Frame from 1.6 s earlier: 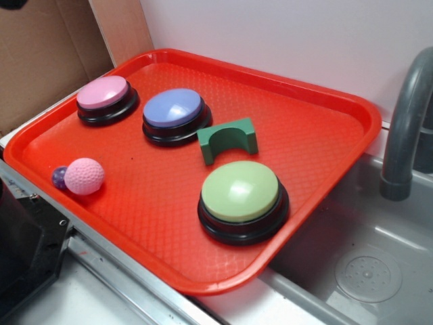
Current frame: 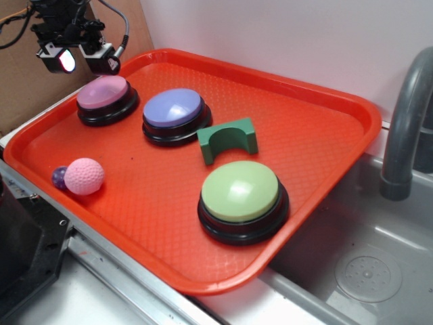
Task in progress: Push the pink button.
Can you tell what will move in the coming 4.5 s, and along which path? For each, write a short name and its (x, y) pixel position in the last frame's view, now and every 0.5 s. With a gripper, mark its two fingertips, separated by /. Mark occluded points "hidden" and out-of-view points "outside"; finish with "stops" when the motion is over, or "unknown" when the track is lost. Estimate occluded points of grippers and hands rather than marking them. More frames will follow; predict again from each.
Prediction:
robot's right gripper: (77, 71)/(113, 73) (77, 72)/(113, 74) (96, 85)/(136, 86) (75, 52)/(114, 54) (68, 58)/(106, 58) (94, 85)/(131, 84) (85, 76)/(122, 76) (67, 39)/(106, 38) (65, 18)/(104, 18) (65, 9)/(104, 5)

